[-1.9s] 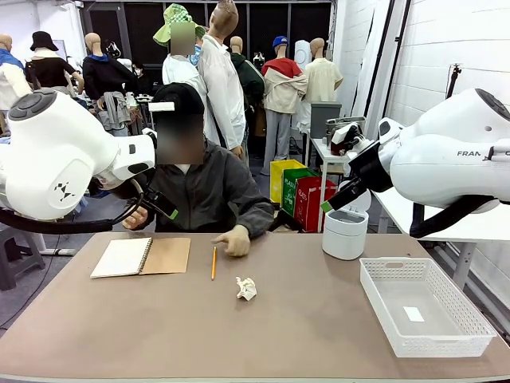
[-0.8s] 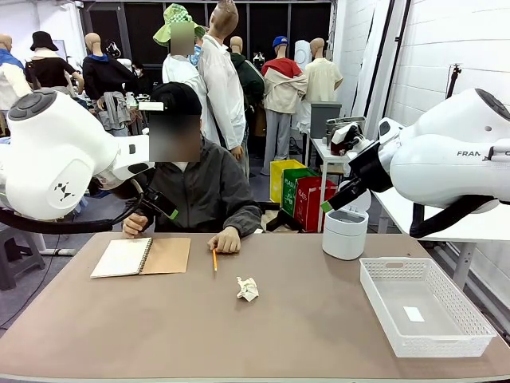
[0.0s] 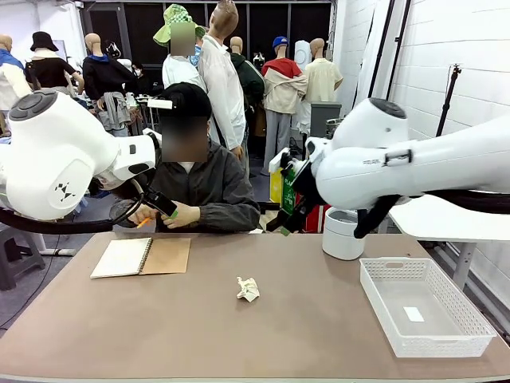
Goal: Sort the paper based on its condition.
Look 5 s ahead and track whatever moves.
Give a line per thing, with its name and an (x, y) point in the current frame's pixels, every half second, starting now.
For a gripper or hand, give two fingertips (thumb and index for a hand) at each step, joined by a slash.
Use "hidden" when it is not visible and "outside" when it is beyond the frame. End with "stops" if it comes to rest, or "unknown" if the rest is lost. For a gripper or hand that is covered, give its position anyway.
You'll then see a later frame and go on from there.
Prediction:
crumpled paper ball: (249, 289) (249, 289) (249, 289) (249, 289) (249, 289) (249, 289) (249, 289) (249, 289) (249, 289) (249, 285) (249, 278)
orange pencil: (151, 216) (136, 230) (122, 244) (117, 250) (118, 250) (118, 250) (116, 250) (112, 250) stops
hand on the left: (155, 211)/(151, 219) (145, 230)/(141, 237) (135, 249)/(131, 255) (132, 257)/(128, 262) (132, 257)/(129, 263) (132, 257)/(129, 263) (130, 258)/(127, 263) (127, 259)/(123, 263) stops
hand on the right: (166, 204)/(161, 216) (158, 221)/(151, 236) (151, 237)/(140, 256) (147, 244)/(136, 265) stops
robot's right gripper: (298, 213)/(284, 233) (295, 222)/(282, 243) (293, 222)/(280, 243) (271, 239)/(262, 259) (261, 256)/(256, 276) (256, 264)/(253, 284) (254, 269)/(251, 289) (252, 273)/(250, 294) (248, 275)/(247, 295) (248, 280)/(247, 296) (249, 285)/(248, 293)

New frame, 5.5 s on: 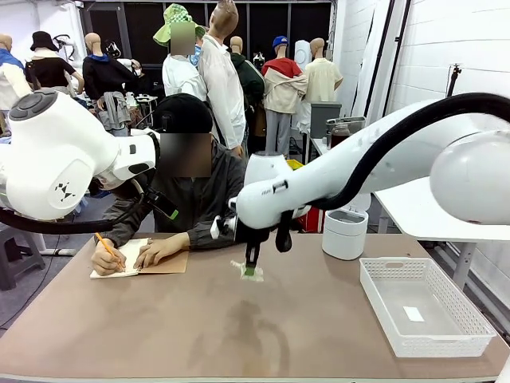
crumpled paper ball: (249, 271) (296, 211) (316, 203) (315, 203) (333, 204) (343, 207) (347, 209) (349, 212) (350, 214) (351, 214) hidden
robot's right gripper: (251, 273)/(251, 273) (295, 216)/(294, 216) (316, 204)/(316, 204) (316, 204)/(315, 204) (335, 203)/(335, 203) (345, 208)/(345, 208) (348, 208)/(348, 208) (348, 211)/(348, 212) (351, 213)/(350, 214) (356, 209)/(344, 215) (358, 202)/(337, 213)

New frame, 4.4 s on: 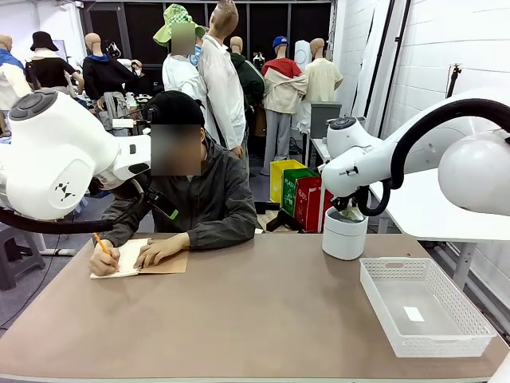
robot's right gripper: (354, 210)/(345, 215) (358, 203)/(338, 213) (358, 202)/(336, 213) (358, 202)/(336, 213) (358, 202)/(336, 213) (346, 199)/(324, 208) (324, 206)/(305, 216) (320, 212)/(306, 225) (318, 211)/(304, 223) (304, 197)/(290, 209) (297, 196)/(286, 210)

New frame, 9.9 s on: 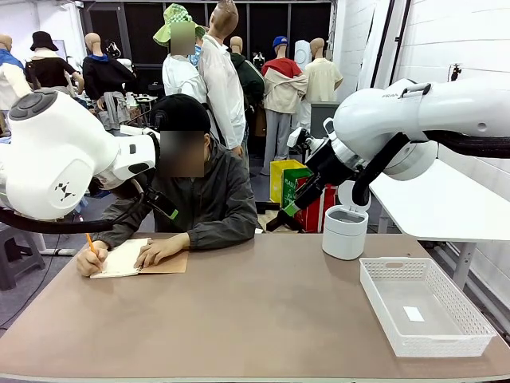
orange pencil: (94, 251) (91, 250) (89, 250) (88, 248) (86, 246) (83, 245) (80, 244) (129, 237) (165, 231) (189, 241) (210, 256)
hand on the left: (105, 255)/(101, 266) (103, 256)/(99, 266) (102, 257)/(98, 266) (101, 257)/(97, 266) (100, 257)/(96, 266) (96, 257)/(92, 265) (92, 258)/(88, 264) (127, 242)/(123, 247) (161, 231)/(159, 239) (155, 242)/(152, 254) (133, 258)/(128, 271)
hand on the right: (146, 246)/(135, 266) (146, 246)/(135, 266) (146, 246)/(135, 266) (146, 246)/(135, 266) (146, 246)/(135, 266) (146, 246)/(135, 266) (146, 246)/(135, 266) (156, 237)/(151, 249) (171, 228)/(169, 236) (191, 234)/(188, 242) (210, 246)/(206, 255)

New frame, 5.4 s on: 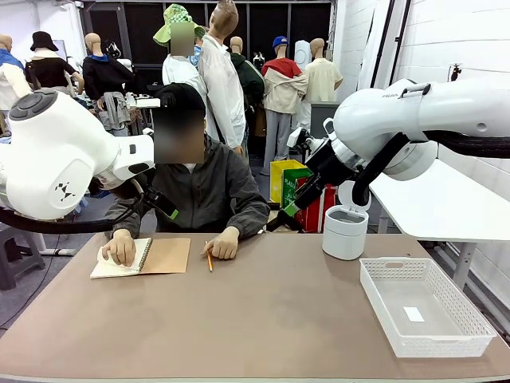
white notebook page: (122, 255) (123, 255) (133, 241) (146, 226) (160, 206) (162, 209) (163, 211) (165, 213) (170, 213) (176, 212) (180, 209)
hand on the left: (135, 252)/(130, 265) (138, 251)/(133, 268) (157, 235)/(152, 250) (174, 215)/(170, 227) (179, 189)/(177, 196) (171, 199)/(169, 206) (163, 208)/(161, 215) (160, 212)/(157, 219) (163, 214)/(162, 223) (172, 211)/(170, 225) (179, 200)/(171, 217)
hand on the right: (209, 246)/(202, 255) (151, 253)/(143, 269) (150, 254)/(144, 269) (149, 255)/(144, 270) (151, 253)/(146, 266) (162, 240)/(156, 250) (172, 228)/(166, 234) (177, 222)/(170, 227) (180, 213)/(169, 224) (185, 203)/(170, 221) (186, 206)/(173, 218)

